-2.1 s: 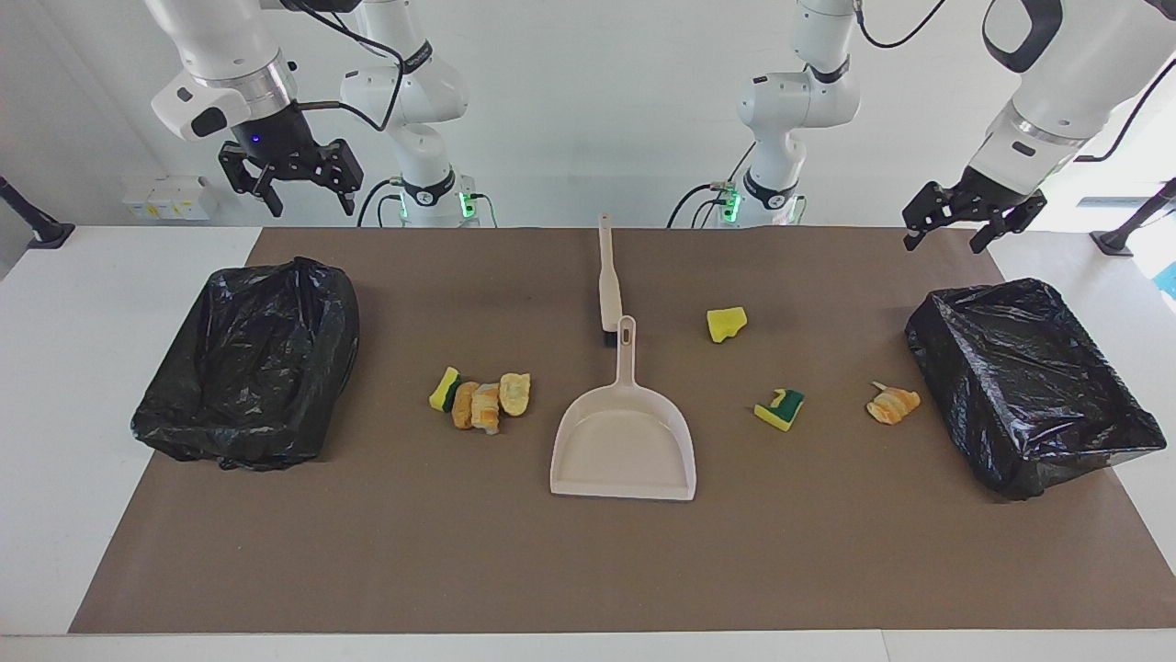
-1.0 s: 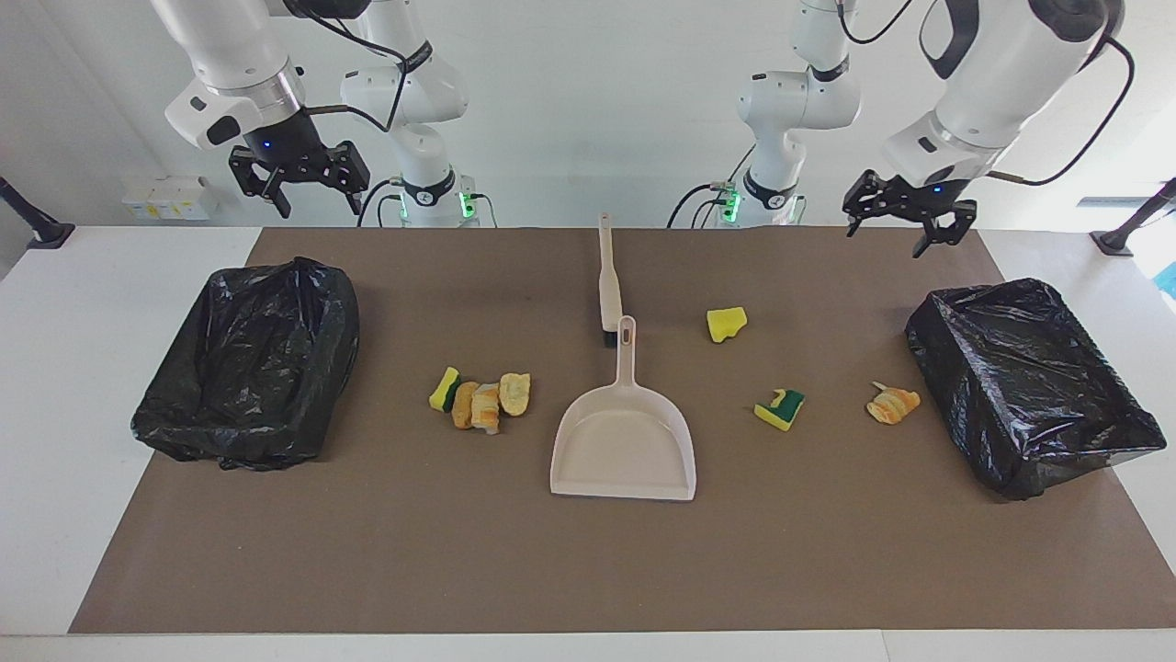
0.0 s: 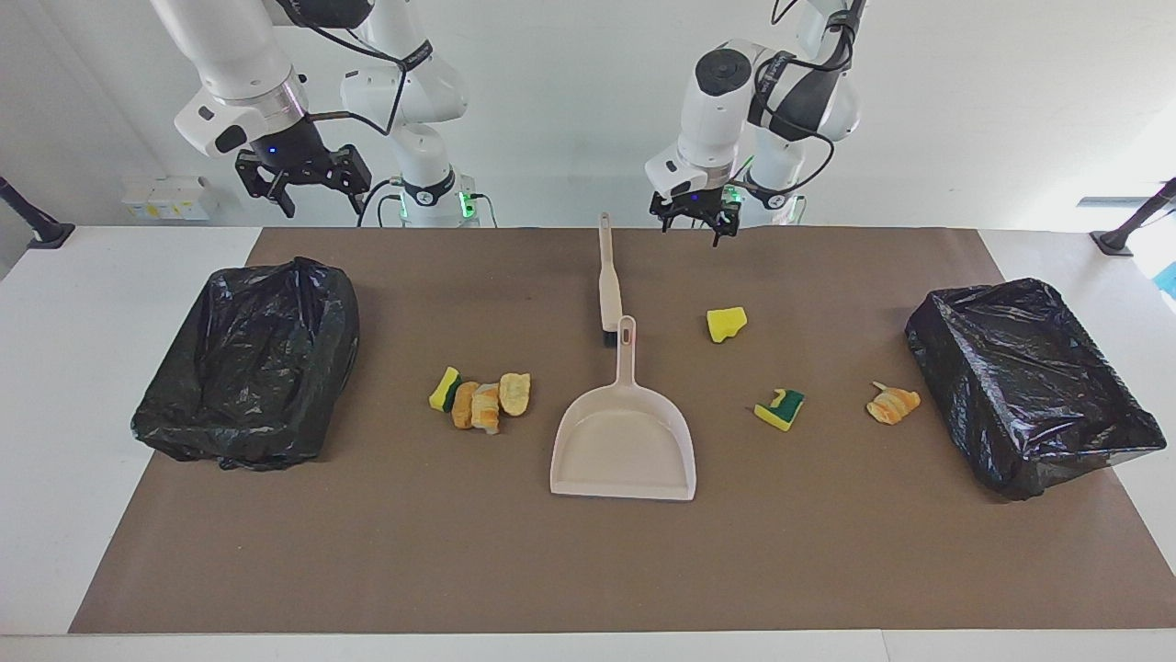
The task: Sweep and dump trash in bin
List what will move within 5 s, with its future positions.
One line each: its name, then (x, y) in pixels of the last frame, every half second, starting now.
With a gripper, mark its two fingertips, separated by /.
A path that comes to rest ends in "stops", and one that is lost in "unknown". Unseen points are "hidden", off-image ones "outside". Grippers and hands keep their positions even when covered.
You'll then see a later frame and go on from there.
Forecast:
beige dustpan: (623, 432) (623, 432) (623, 432) (623, 432) (623, 432) (623, 432) (623, 432) (626, 432) (641, 422) (622, 390) (586, 359)
beige hand brush: (608, 285) (608, 285) (608, 285) (608, 285) (608, 285) hidden hidden (715, 291) (792, 311) (900, 355) (939, 390)
robot's left gripper: (665, 231)/(712, 244) (587, 230)/(631, 237) (579, 242)/(622, 246) (589, 249)/(612, 251) (593, 251)/(612, 252) (597, 252)/(609, 252) (626, 241)/(639, 240) (695, 239)/(708, 239) (783, 257)/(797, 258) (891, 290)/(907, 291) (947, 351)/(963, 353)
robot's right gripper: (295, 213)/(358, 210) (327, 295)/(391, 289) (428, 346)/(489, 343) (475, 346)/(533, 341) (569, 365)/(623, 364) (607, 370)/(659, 368) (605, 366)/(649, 366) (618, 365)/(635, 365) (615, 361)/(633, 358) (566, 318)/(582, 309) (507, 328)/(515, 313)

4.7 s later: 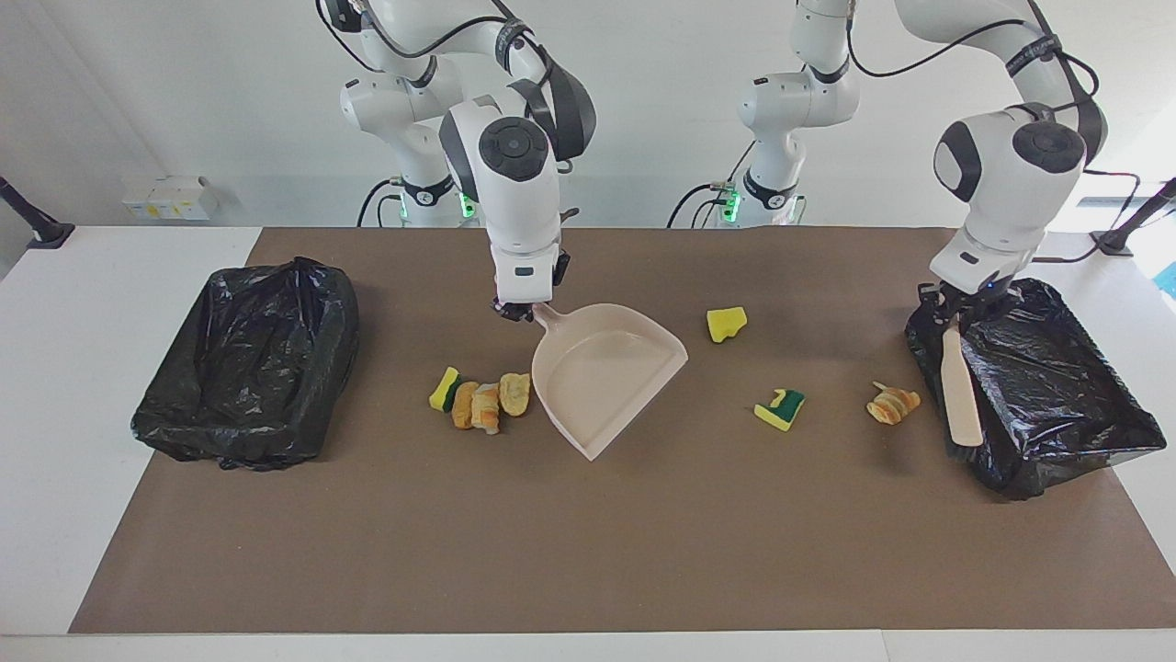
beige dustpan: (599, 370) (574, 350) (593, 353) (607, 355) (614, 357) (619, 361) (623, 364) (620, 362) (616, 359) (613, 356) (607, 353)
beige hand brush: (957, 383) (921, 397) (865, 373) (845, 353) (874, 376) (805, 365) (760, 354) (789, 349) (808, 326) (773, 310) (724, 312)
yellow sponge piece: (726, 324) (726, 324) (726, 324) (726, 324) (726, 323) (722, 320) (719, 317) (717, 314) (717, 314) (713, 316) (690, 320)
green and yellow sponge piece: (779, 408) (779, 408) (779, 408) (779, 408) (777, 407) (739, 393) (711, 379) (707, 371) (707, 371) (707, 371) (702, 384)
croissant piece: (893, 403) (891, 403) (847, 380) (800, 360) (801, 360) (766, 349) (742, 340) (741, 336) (741, 336) (736, 338) (703, 350)
robot's left gripper: (941, 327)/(958, 328) (922, 343)/(938, 346) (865, 319)/(879, 323) (847, 306)/(859, 311) (871, 328)/(884, 331) (820, 327)/(834, 331) (774, 309)/(786, 316) (798, 303)/(811, 308) (796, 285)/(808, 284) (747, 265)/(759, 262) (708, 274)/(720, 272)
robot's right gripper: (530, 317)/(543, 305) (492, 334)/(498, 318) (518, 350)/(520, 334) (534, 351)/(536, 336) (544, 354)/(545, 339) (545, 354)/(547, 340) (554, 351)/(558, 338) (552, 354)/(555, 340) (545, 365)/(545, 351) (544, 365)/(544, 351) (534, 350)/(535, 336)

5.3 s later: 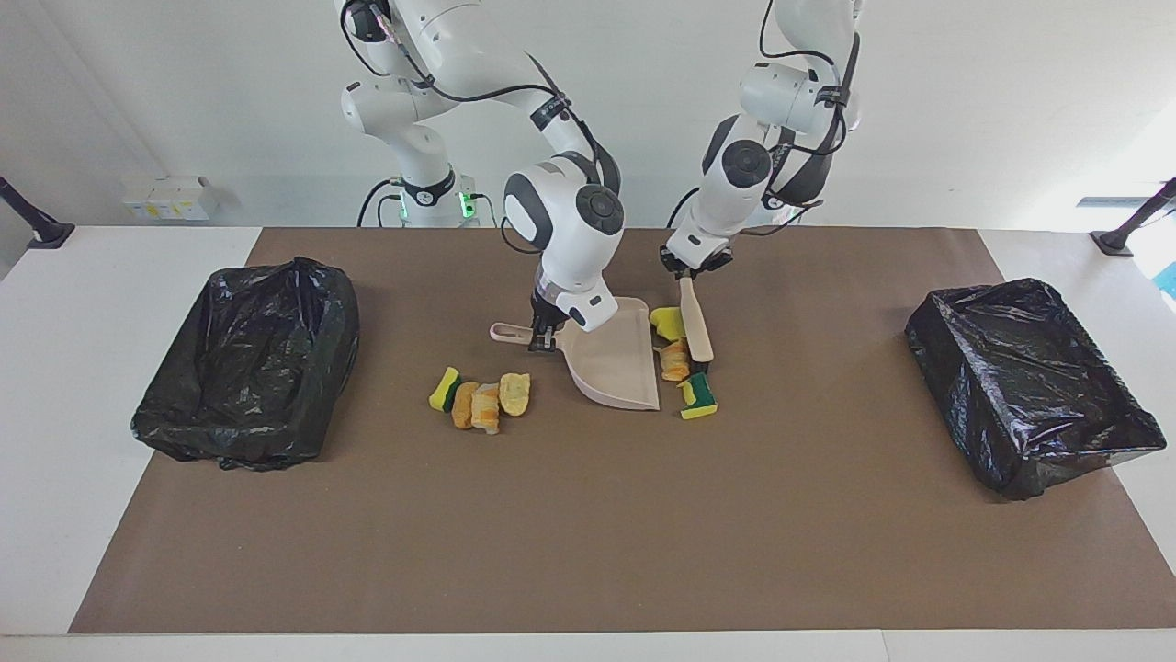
beige hand brush: (693, 316) (624, 309) (663, 315) (716, 354) (726, 387) (699, 371) (698, 362) (738, 381) (728, 373) (668, 352) (648, 348)
yellow sponge piece: (669, 324) (610, 336) (642, 331) (695, 364) (707, 391) (678, 378) (668, 366) (691, 370) (681, 367) (643, 359) (604, 359)
green and yellow sponge piece: (696, 395) (689, 401) (689, 401) (689, 401) (685, 401) (668, 391) (656, 384) (662, 387) (654, 381) (619, 367) (605, 345)
croissant piece: (674, 360) (617, 371) (620, 370) (617, 375) (605, 384) (604, 385) (607, 384) (610, 382) (608, 377) (589, 376) (582, 383)
robot's left gripper: (674, 278)/(686, 278) (619, 270)/(631, 274) (647, 266)/(660, 268) (712, 290)/(726, 293) (728, 338)/(742, 342) (688, 321)/(701, 327) (712, 311)/(723, 318) (733, 337)/(746, 341) (731, 320)/(744, 322) (664, 302)/(676, 305) (645, 300)/(657, 303)

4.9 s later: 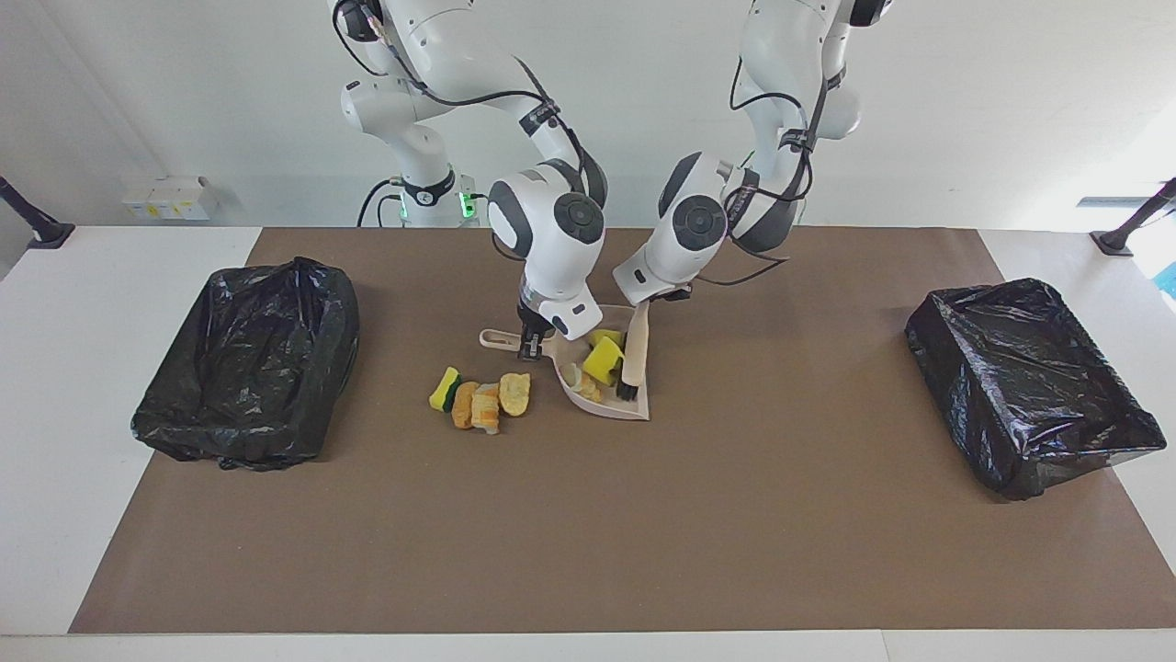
beige dustpan: (592, 360) (592, 360) (571, 357) (451, 329) (303, 302) (213, 307) (182, 309) (156, 307) (146, 306) (141, 304) (135, 293)
beige hand brush: (634, 346) (697, 357) (736, 359) (705, 333) (668, 297) (648, 286) (640, 282) stops
yellow sponge piece: (603, 360) (607, 356) (586, 352) (466, 319) (318, 292) (239, 301) (237, 315) (261, 330) stops
green and yellow sponge piece: (605, 346) (608, 344) (593, 345) (481, 314) (340, 286) (258, 289) (234, 292) (249, 310) stops
croissant piece: (582, 383) (581, 383) (552, 381) (435, 341) (287, 309) (203, 312) (195, 314) (198, 319) (194, 320) (272, 353) (295, 363)
robot's left gripper: (637, 296)/(649, 300) (688, 311)/(700, 312) (726, 310)/(739, 311) (705, 290)/(719, 291) (654, 237)/(667, 237) (637, 245)/(649, 245) (638, 241)/(680, 241) (711, 244)/(759, 241) (757, 246)/(811, 246) (837, 267)/(893, 269) (925, 256)/(987, 257)
robot's right gripper: (524, 357)/(525, 343) (523, 357)/(525, 343) (505, 353)/(509, 338) (377, 306)/(386, 291) (198, 278)/(209, 262) (116, 275)/(128, 260) (77, 284)/(86, 268) (44, 280)/(54, 263) (26, 278)/(34, 260) (27, 276)/(33, 257) (8, 255)/(18, 237)

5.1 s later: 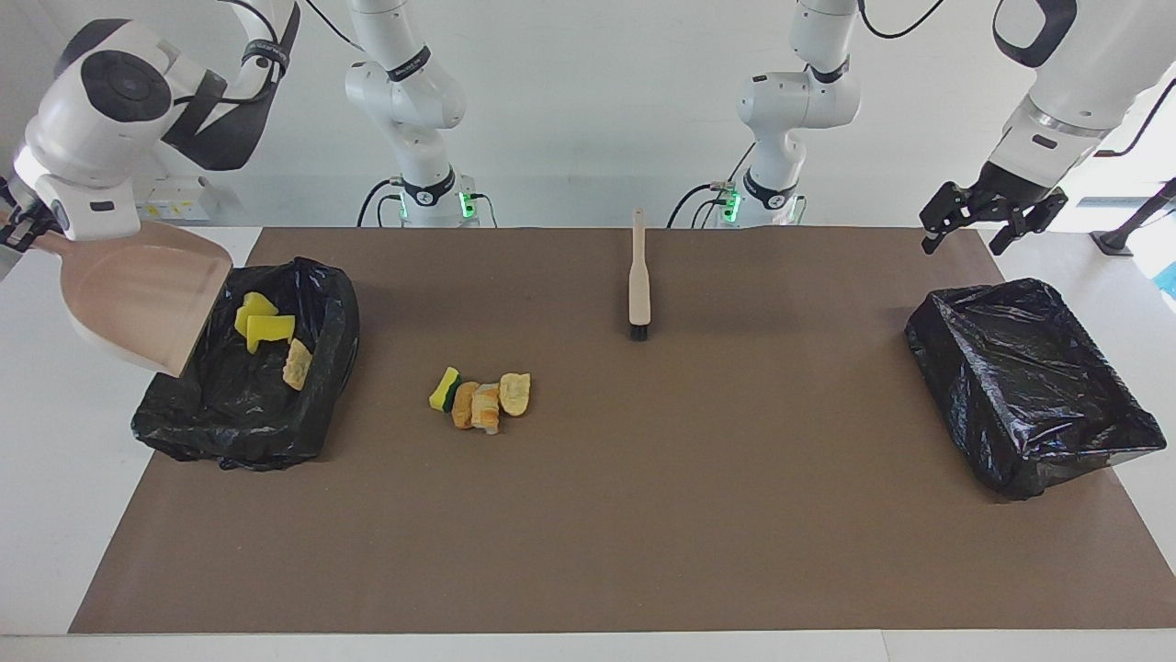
beige dustpan: (134, 291) (246, 328) (401, 356) (518, 412) (620, 439) (652, 445) stops
robot's left gripper: (931, 248)/(993, 249) (934, 230)/(995, 227) (912, 231)/(974, 230) (896, 250)/(958, 251) (898, 259)/(961, 262) (903, 259)/(966, 263) (908, 252)/(972, 255) (908, 252)/(972, 255) (886, 252)/(951, 258) (792, 305)/(855, 315) (731, 353)/(791, 362)
robot's right gripper: (13, 245)/(26, 228) (161, 253)/(183, 243) (386, 273)/(406, 270) (526, 331)/(545, 332) (624, 365)/(641, 366) (646, 376)/(663, 377) (629, 342)/(681, 342) (623, 270)/(673, 271) (622, 242)/(665, 244) (619, 247)/(656, 248) (631, 250)/(643, 250)

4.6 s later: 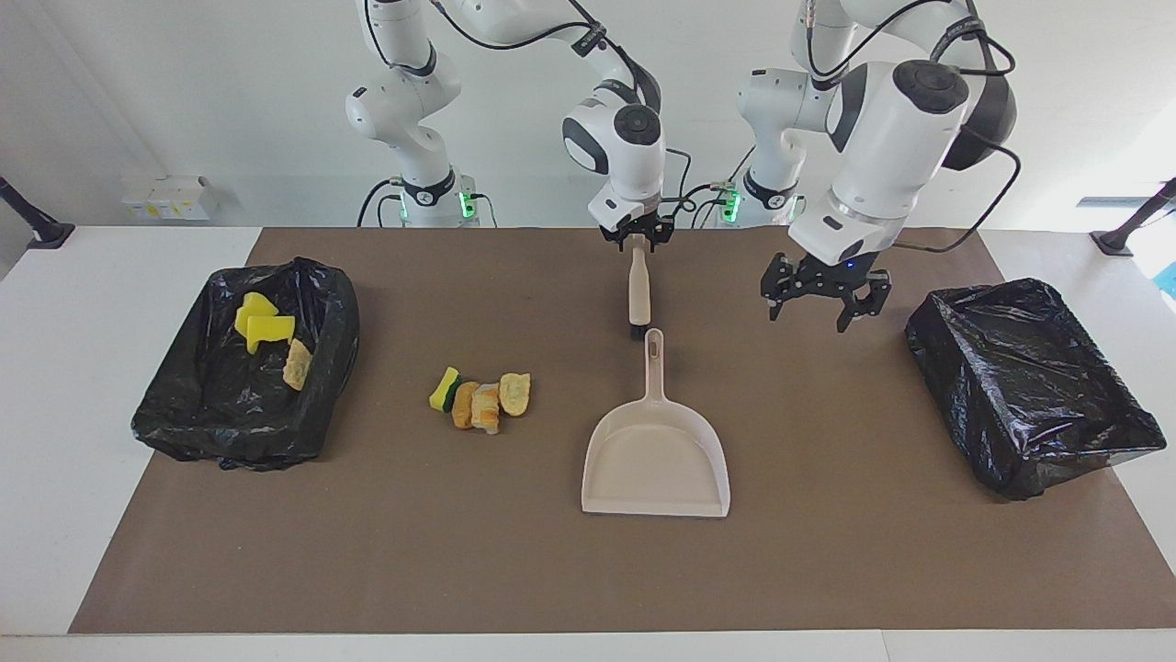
beige dustpan: (656, 449) (656, 449) (656, 449) (656, 449) (655, 450) (653, 452) (667, 453) (676, 434) (652, 397) (634, 390) (625, 391)
beige hand brush: (639, 281) (614, 270) (540, 262) (438, 298) (408, 349) (441, 368) (464, 372) (470, 371) (472, 372) (505, 366) (544, 354)
narrow yellow and green sponge piece: (447, 388) (447, 388) (447, 388) (447, 388) (447, 389) (464, 391) (487, 393) (494, 396) (496, 397) (533, 395) (576, 393)
brown nugget: (465, 405) (465, 405) (465, 405) (465, 405) (465, 405) (477, 406) (500, 409) (510, 411) (511, 412) (542, 418) (576, 423)
striped croissant piece: (485, 408) (485, 408) (485, 408) (485, 408) (485, 408) (496, 408) (520, 409) (533, 410) (534, 411) (568, 419) (605, 427)
pale bread piece: (514, 393) (514, 393) (514, 393) (514, 393) (514, 393) (521, 393) (535, 393) (542, 393) (543, 393) (554, 390) (560, 386)
robot's left gripper: (776, 318)/(838, 328) (715, 362)/(773, 371) (678, 383)/(732, 391) (638, 368)/(689, 374) (635, 356)/(681, 362) (647, 359)/(664, 361) (699, 362)/(716, 369) (761, 363)/(773, 377) (737, 347)/(744, 362) (719, 346)/(725, 360) (709, 349)/(715, 363)
robot's right gripper: (623, 248)/(652, 249) (629, 248)/(641, 248) (537, 197)/(550, 197) (410, 254)/(425, 256) (405, 297)/(419, 298) (431, 328)/(444, 328) (468, 323)/(481, 323) (467, 324)/(480, 325) (468, 325)/(482, 325) (492, 326)/(506, 325) (536, 316)/(548, 313)

